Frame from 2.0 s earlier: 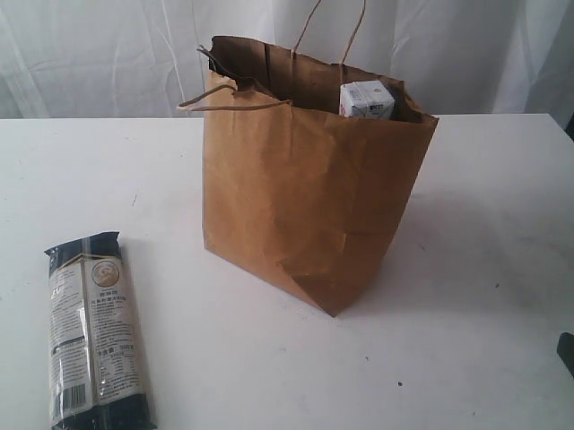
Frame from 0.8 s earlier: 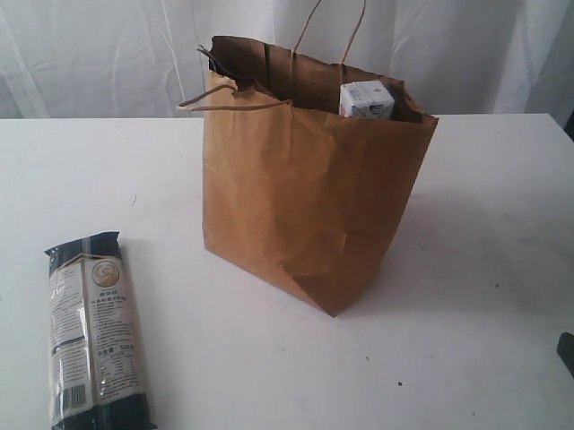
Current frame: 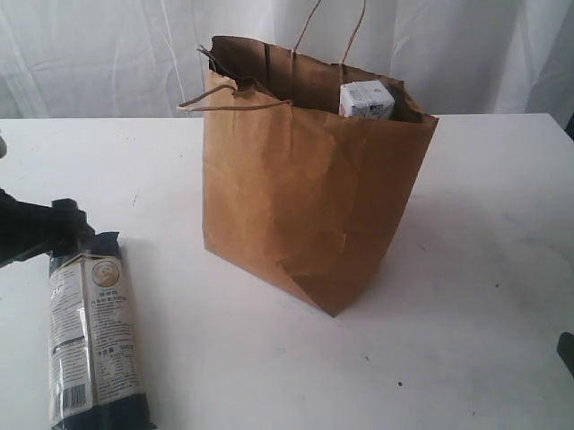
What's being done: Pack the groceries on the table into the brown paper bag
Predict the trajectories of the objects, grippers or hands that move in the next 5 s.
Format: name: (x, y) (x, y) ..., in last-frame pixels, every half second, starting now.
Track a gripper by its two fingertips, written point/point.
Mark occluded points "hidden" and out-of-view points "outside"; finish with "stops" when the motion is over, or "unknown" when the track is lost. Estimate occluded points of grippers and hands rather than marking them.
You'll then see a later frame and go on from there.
spaghetti packet with dark blue ends: (96, 333) (96, 333) (94, 336) (81, 344) (59, 293) (41, 175) (32, 115) hidden (235, 2) (232, 8) (255, 29)
robot's left gripper: (3, 229)/(87, 202) (46, 238)/(126, 213) (64, 253)/(140, 234) (82, 247)/(126, 236) (28, 122)/(69, 115) outside outside stops

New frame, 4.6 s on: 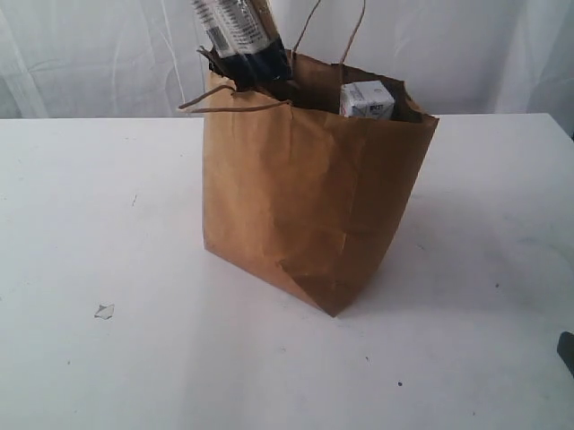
spaghetti packet with dark blue ends: (231, 9) (259, 32) (287, 56) (284, 64) (282, 72) (279, 77) (276, 82) (274, 88) (273, 89) (267, 89) (265, 82)
robot's left gripper: outside outside outside outside outside outside (214, 14)/(228, 24) (230, 50)/(244, 68) (208, 45)/(220, 76) (169, 55)/(189, 86) (154, 35)/(179, 68)

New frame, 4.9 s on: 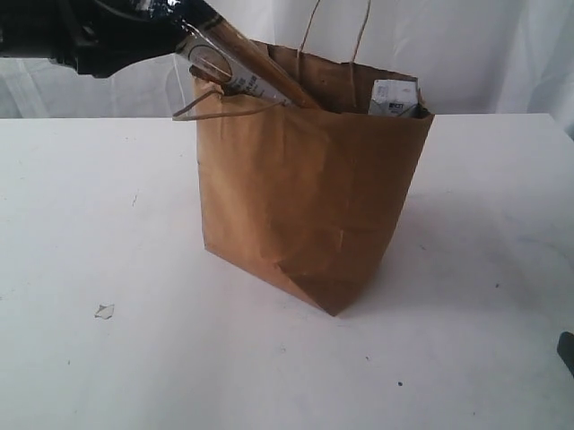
robot's left gripper: (156, 33)/(180, 67) (151, 41)/(177, 71) (131, 54)/(158, 88) (114, 33)/(146, 69) outside/(87, 25) outside outside stops

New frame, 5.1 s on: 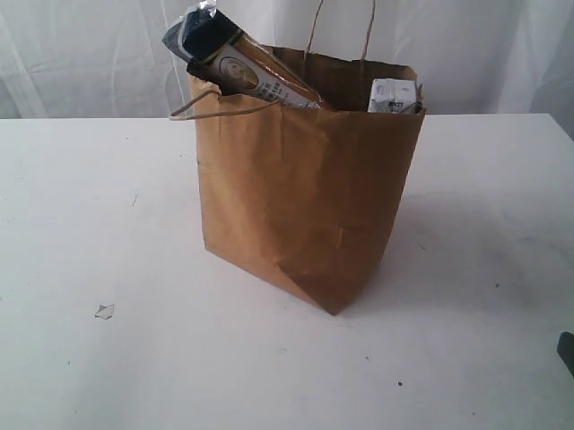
spaghetti packet with dark blue ends: (272, 89) (272, 89) (272, 89) (272, 89) (272, 89) (273, 89) (276, 90) (287, 107) (292, 115) stops

